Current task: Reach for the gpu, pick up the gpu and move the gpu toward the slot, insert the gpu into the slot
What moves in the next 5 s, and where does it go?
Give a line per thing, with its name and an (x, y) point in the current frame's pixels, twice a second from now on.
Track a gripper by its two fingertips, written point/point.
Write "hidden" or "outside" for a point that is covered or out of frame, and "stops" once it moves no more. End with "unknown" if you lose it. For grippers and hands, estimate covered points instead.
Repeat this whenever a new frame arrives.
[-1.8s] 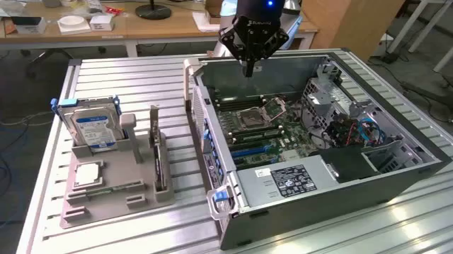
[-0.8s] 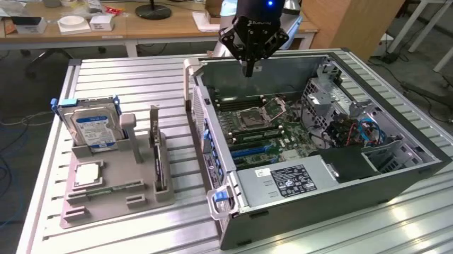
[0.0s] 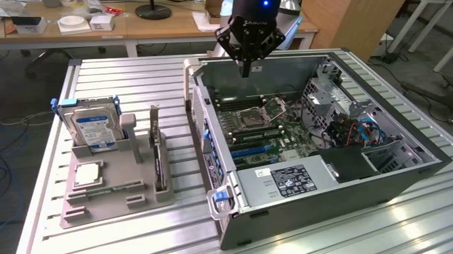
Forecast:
gripper: (243, 76)/(243, 76) (239, 76)/(239, 76) (236, 77)/(235, 77) (232, 77)/(232, 77) (228, 77)/(228, 77) (225, 77)/(225, 77) (221, 78)/(221, 78) (217, 78)/(217, 78) (214, 78)/(214, 78) (210, 79)/(210, 79) (206, 79)/(206, 79)

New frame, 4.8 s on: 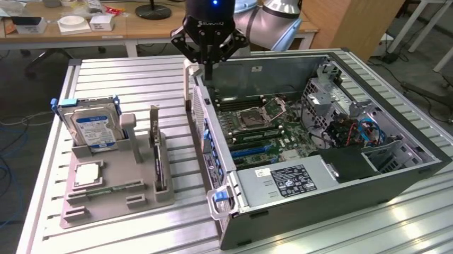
gripper: (208, 79)/(208, 79) (204, 79)/(204, 79) (200, 80)/(200, 80) (195, 80)/(195, 80) (191, 81)/(191, 81) (187, 81)/(187, 81) (182, 82)/(182, 82) (178, 82)/(178, 82) (173, 82)/(173, 82) (169, 83)/(169, 83) (165, 83)/(165, 83)

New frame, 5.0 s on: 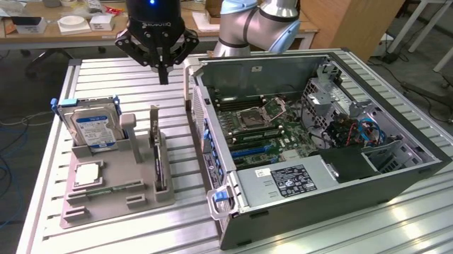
gripper: (165, 83)/(165, 83) (160, 84)/(160, 84) (156, 84)/(156, 84) (154, 84)/(154, 84) (154, 84)/(154, 84) (154, 84)/(154, 84) (158, 84)/(150, 85) (164, 83)/(143, 85) (167, 82)/(139, 84) stops

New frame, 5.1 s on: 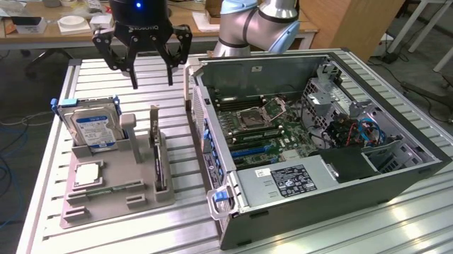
gripper: (169, 84)/(137, 87) (169, 86)/(137, 89) (169, 89)/(138, 92) (170, 93)/(138, 97) (170, 97)/(138, 100) (170, 100)/(138, 104) (171, 102)/(138, 106) (170, 103)/(138, 107) (170, 105)/(139, 109) (170, 108)/(139, 111) (170, 110)/(139, 113)

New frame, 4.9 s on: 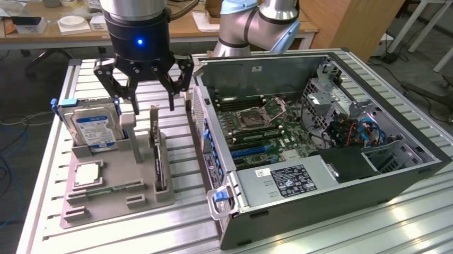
gripper: (170, 109)/(139, 113) (170, 112)/(139, 115) (170, 114)/(140, 117) (171, 115)/(140, 119) (170, 117)/(140, 120) (170, 118)/(140, 122) (170, 120)/(140, 124) (170, 121)/(140, 125) (170, 123)/(140, 127) stops

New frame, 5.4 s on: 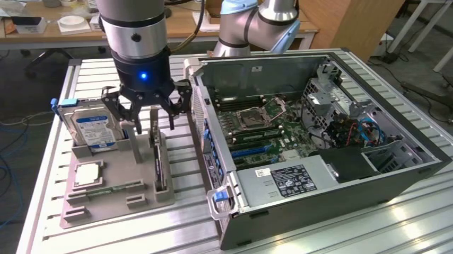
gripper: (171, 128)/(141, 132) (171, 130)/(142, 134) (171, 133)/(142, 137) (171, 135)/(143, 139) (171, 137)/(143, 141) (171, 139)/(143, 143) (172, 141)/(144, 146) (172, 143)/(144, 148) (172, 145)/(144, 149) stops

